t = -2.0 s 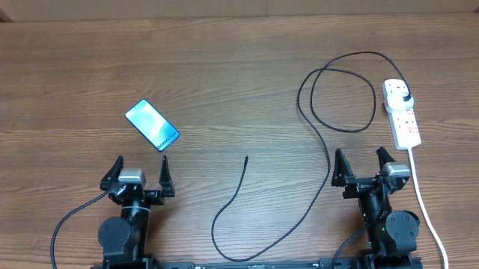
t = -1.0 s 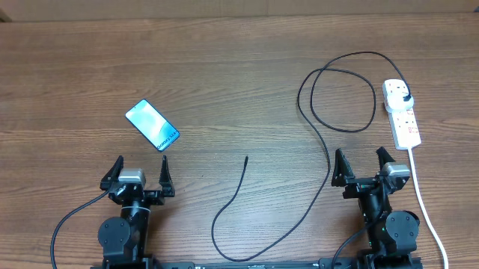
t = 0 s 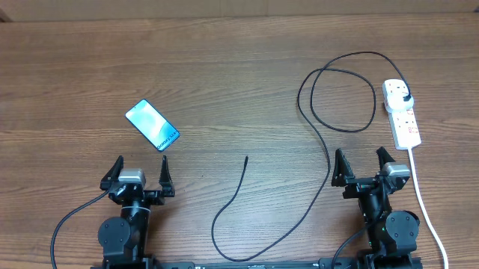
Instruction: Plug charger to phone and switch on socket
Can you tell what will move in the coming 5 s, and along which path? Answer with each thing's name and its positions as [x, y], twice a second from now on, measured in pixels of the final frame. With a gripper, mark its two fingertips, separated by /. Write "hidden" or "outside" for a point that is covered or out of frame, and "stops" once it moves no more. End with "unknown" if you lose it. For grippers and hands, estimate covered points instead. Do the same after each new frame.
robot's left gripper: [123, 158]/[164, 157] [123, 158]/[164, 157] [124, 158]/[164, 158] [116, 150]/[159, 149] [115, 128]/[157, 126] [123, 116]/[163, 112] [124, 125]/[161, 110] [118, 127]/[152, 106] [131, 133]/[159, 113] [138, 122]/[166, 103] [140, 136]/[167, 117]

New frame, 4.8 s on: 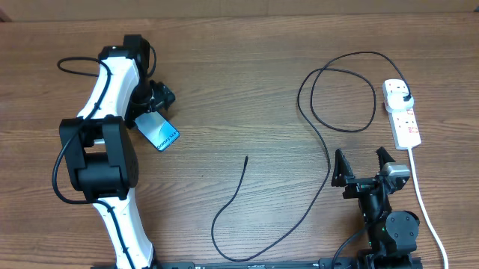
robot's left gripper: [138, 127]/[165, 109] [142, 135]/[168, 117] [142, 136]/[169, 117] [144, 133]/[170, 114] [144, 132]/[170, 113] [144, 132]/[170, 113] [144, 132]/[170, 113] [146, 135]/[173, 116] stops

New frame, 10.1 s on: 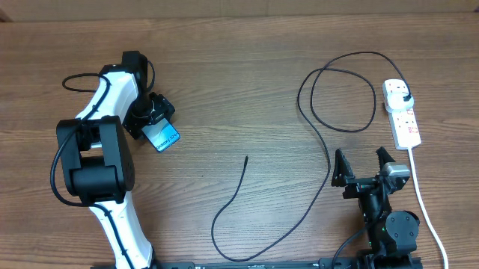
blue-screen smartphone: [154, 126] [153, 126] [153, 126] [153, 126] [153, 126] [153, 126] [151, 121] [170, 107] [196, 107] [222, 108] [236, 105]
robot's left gripper: [144, 137]/[166, 119] [145, 136]/[165, 120] [145, 136]/[165, 121] [145, 135]/[164, 121] [145, 135]/[164, 121] [145, 136]/[164, 121] [140, 127]/[160, 113] [164, 113]/[184, 97] [207, 113]/[224, 94] [222, 119]/[236, 95] [234, 112]/[244, 85]

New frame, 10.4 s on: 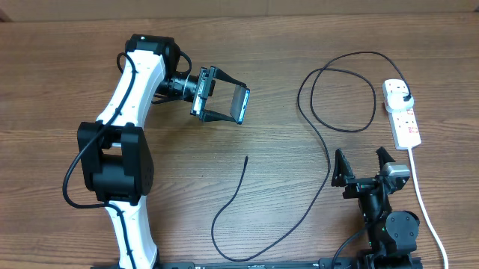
blue-screen smartphone: [239, 104] [236, 111] [226, 119] [222, 116] [227, 110] [231, 107] [231, 107] [237, 110] [255, 122] [266, 124] [276, 126]
robot's left gripper: [237, 115]/[244, 86] [233, 121]/[243, 92] [218, 132]/[233, 108] [215, 125]/[231, 103] [224, 115]/[238, 92] [225, 115]/[239, 92] [225, 115]/[239, 92] [231, 121]/[245, 97] [253, 133]/[266, 110] [268, 136]/[280, 112] [275, 137]/[287, 113]
robot's right gripper: [339, 152]/[378, 149] [339, 152]/[378, 149] [339, 152]/[378, 149] [340, 150]/[380, 145] [321, 161]/[356, 146] [323, 146]/[358, 134] [290, 122]/[310, 115] [283, 120]/[297, 128] [276, 122]/[295, 131] [275, 123]/[297, 132] [278, 122]/[299, 133]

